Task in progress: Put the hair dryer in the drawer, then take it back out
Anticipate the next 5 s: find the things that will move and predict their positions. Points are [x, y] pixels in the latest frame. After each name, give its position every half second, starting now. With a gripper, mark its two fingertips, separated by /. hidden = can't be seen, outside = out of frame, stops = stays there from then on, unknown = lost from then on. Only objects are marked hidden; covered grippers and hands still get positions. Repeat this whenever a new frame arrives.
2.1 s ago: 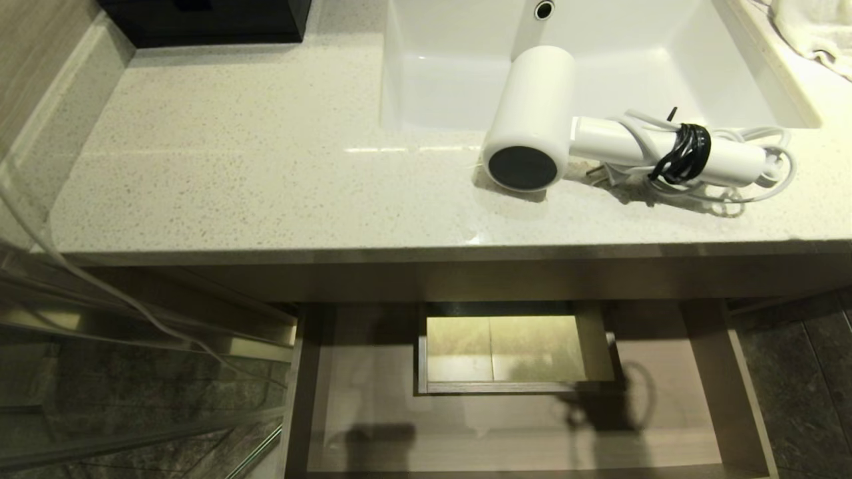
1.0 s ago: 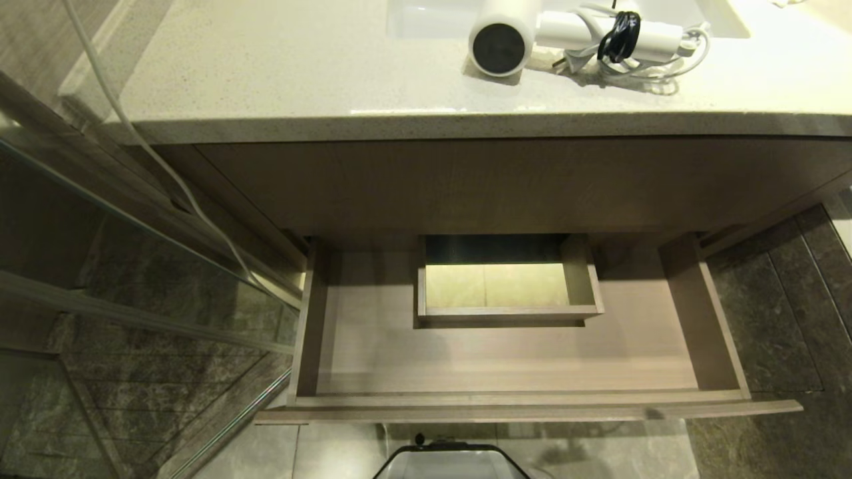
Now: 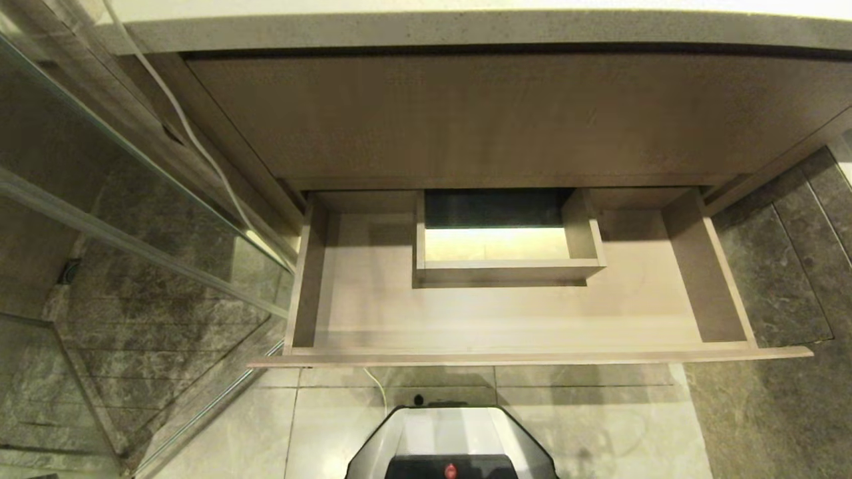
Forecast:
light wooden drawer: [522, 279] [530, 271] [534, 275] [536, 281] [538, 286] [539, 290] [538, 291] [537, 283] [534, 257] [529, 227] [523, 194]
robot's right gripper: outside outside outside outside outside outside outside outside outside [838, 280]/[840, 279] [848, 202]/[850, 201]

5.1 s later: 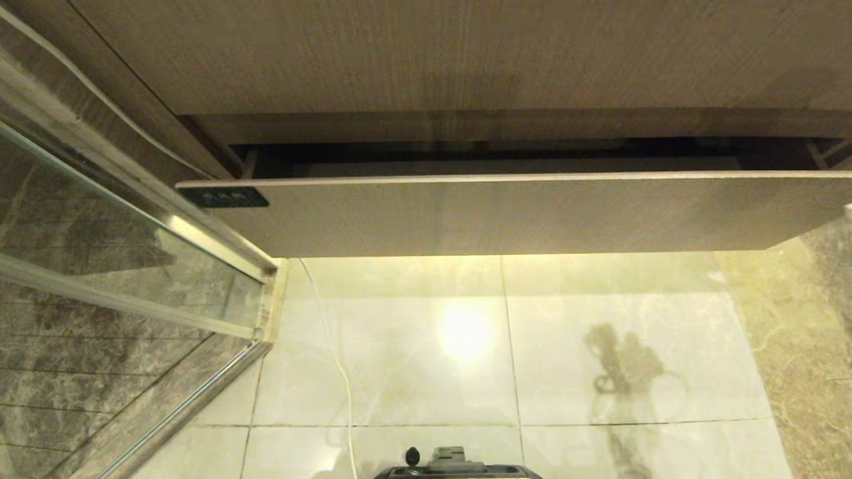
light wooden drawer: [522, 190] [519, 177] [521, 183] [522, 190] [523, 195] [521, 183] [519, 170] stops
robot's right gripper: outside outside outside outside [800, 280]/[802, 279] [734, 247]/[736, 247] [711, 189]/[712, 188] [720, 201]/[722, 200] [770, 257]/[772, 256] [827, 383]/[829, 381] outside

